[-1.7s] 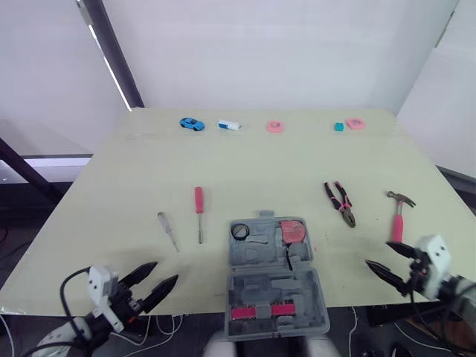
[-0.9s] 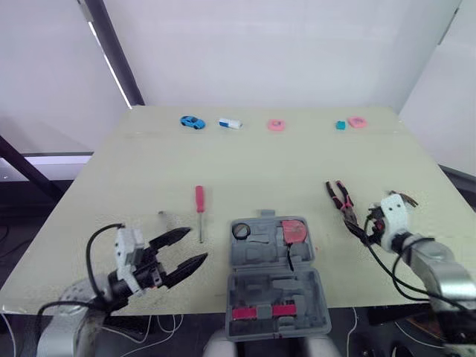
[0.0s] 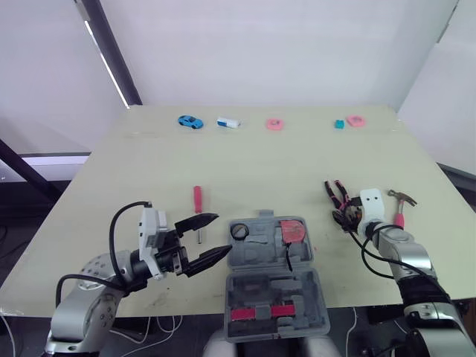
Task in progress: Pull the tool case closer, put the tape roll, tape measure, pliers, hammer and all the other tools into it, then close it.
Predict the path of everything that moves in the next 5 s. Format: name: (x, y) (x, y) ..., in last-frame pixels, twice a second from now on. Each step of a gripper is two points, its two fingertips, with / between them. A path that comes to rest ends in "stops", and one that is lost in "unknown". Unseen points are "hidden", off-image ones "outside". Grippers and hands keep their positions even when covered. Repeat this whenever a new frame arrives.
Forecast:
pink and black pliers: (341, 202) (342, 211) (344, 219) (307, 233) (274, 245) (258, 249) (254, 252) (254, 253) (255, 254) stops
left gripper: (219, 215)/(233, 245) (222, 213)/(235, 243) (225, 210)/(238, 241) (197, 223)/(204, 258) (185, 228)/(188, 265) (181, 222)/(185, 260) (183, 223)/(186, 261) (183, 227)/(187, 264) (182, 231)/(190, 262) (180, 234)/(193, 260) (180, 239)/(195, 259)
right gripper: (351, 210)/(333, 213) (354, 220)/(341, 224) (356, 230)/(349, 234) (321, 234)/(318, 241) (289, 240)/(289, 247) (274, 242)/(274, 249) (270, 248)/(270, 254) (263, 240)/(264, 253) (263, 239)/(265, 253) (265, 241)/(266, 254) (271, 243)/(272, 254)

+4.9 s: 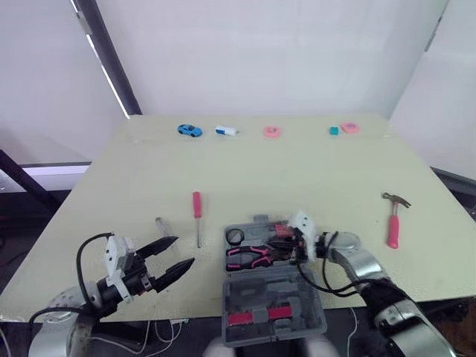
pink and black pliers: (257, 257) (257, 257) (257, 257) (257, 257) (258, 256) (259, 253) (259, 247) (257, 232) (260, 222) (266, 221) (271, 222)
grey tool case: (271, 283) (271, 284) (271, 284) (271, 285) (272, 283) (271, 281) (269, 273) (267, 255) (270, 243) (277, 242) (282, 242)
left gripper: (178, 237)/(195, 258) (185, 248)/(196, 263) (191, 259)/(198, 268) (198, 270)/(199, 272) (215, 270)/(217, 273) (227, 269)/(228, 272) (230, 262)/(231, 264) (230, 245)/(231, 247) (234, 235)/(235, 237) (240, 234)/(241, 236) (245, 234)/(245, 237)
right gripper: (266, 242)/(268, 254) (290, 244)/(291, 253) (313, 245)/(314, 251) (337, 246)/(337, 249) (319, 258)/(319, 261) (308, 264)/(308, 266) (304, 259)/(304, 261) (299, 242)/(299, 244) (300, 230)/(300, 232) (306, 230)/(306, 232) (312, 232)/(312, 234)

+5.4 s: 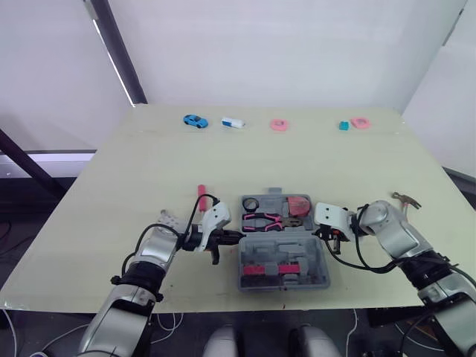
left gripper: (245, 234)/(245, 237) (245, 235)/(245, 237) (244, 235)/(244, 237) (240, 232)/(241, 234) (214, 223)/(223, 231) (168, 245)/(188, 256) (148, 260)/(172, 270) (156, 247)/(178, 259) (170, 230)/(192, 245) (178, 220)/(201, 237) (173, 222)/(195, 232)
right gripper: (312, 233)/(312, 235) (312, 234)/(312, 237) (311, 233)/(311, 235) (315, 232)/(315, 235) (340, 227)/(335, 236) (400, 248)/(384, 263) (432, 260)/(410, 276) (415, 243)/(393, 259) (380, 215)/(361, 234) (353, 200)/(336, 222) (335, 201)/(322, 228)

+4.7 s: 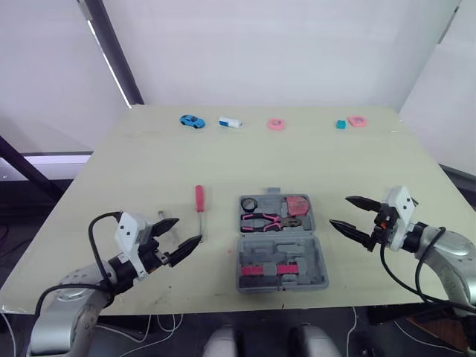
clear tester screwdriver: (167, 228) (167, 228) (168, 228) (170, 240) (178, 263) (187, 268) (188, 270) (189, 270) (190, 268) (191, 265) (191, 259)
left gripper: (179, 219)/(202, 235) (169, 225)/(190, 230) (162, 230)/(178, 227) (169, 242)/(174, 241) (177, 264)/(183, 264) (181, 260)/(187, 266) (170, 239)/(174, 263) (180, 232)/(169, 263) (206, 242)/(179, 266) (212, 250)/(189, 264) (204, 253)/(194, 261)
right gripper: (345, 198)/(329, 220) (329, 204)/(317, 233) (315, 208)/(306, 243) (313, 213)/(309, 253) (309, 221)/(313, 268) (305, 221)/(309, 269) (303, 219)/(303, 268) (304, 218)/(302, 266) (307, 217)/(304, 263) (309, 215)/(306, 261) (310, 214)/(308, 259)

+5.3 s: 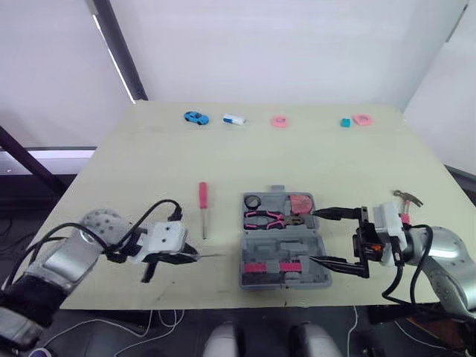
clear tester screwdriver: (192, 256) (176, 251) (172, 253) (175, 253) (173, 253) (176, 244) (208, 232) (254, 234) (270, 242) (273, 241) (274, 240)
left gripper: (199, 255)/(197, 260) (176, 253)/(180, 254) (165, 250)/(180, 249) (165, 250)/(188, 249) (165, 252)/(182, 250) (178, 239)/(183, 240) (215, 225)/(218, 229) (260, 233)/(260, 237) (274, 241)/(274, 246) (276, 240)/(278, 245) (279, 239)/(279, 245)
right gripper: (311, 213)/(309, 257) (306, 216)/(308, 263) (306, 221)/(308, 267) (307, 222)/(309, 268) (307, 222)/(309, 268) (309, 221)/(311, 266) (326, 218)/(326, 261) (360, 219)/(355, 257) (370, 220)/(364, 258) stops

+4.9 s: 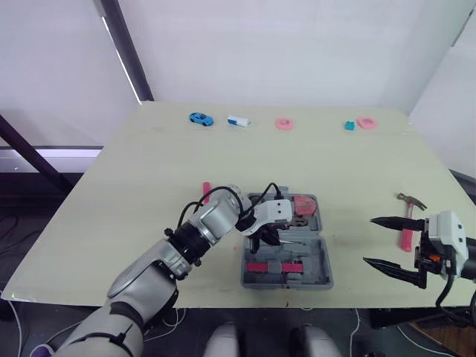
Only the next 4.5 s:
left gripper: (278, 239)/(279, 245) (280, 238)/(281, 244) (282, 237)/(283, 245) (280, 230)/(280, 245) (273, 231)/(274, 235) (272, 235)/(273, 238) (246, 233)/(250, 237) (200, 230)/(211, 236) (210, 221)/(226, 234) (219, 212)/(240, 233)
right gripper: (370, 220)/(363, 258) (370, 220)/(363, 258) (369, 221)/(361, 259) (367, 222)/(359, 260) (366, 223)/(357, 260) (363, 220)/(354, 257) (360, 217)/(346, 246) (363, 214)/(343, 231) (385, 208)/(363, 218) (408, 202)/(383, 204)

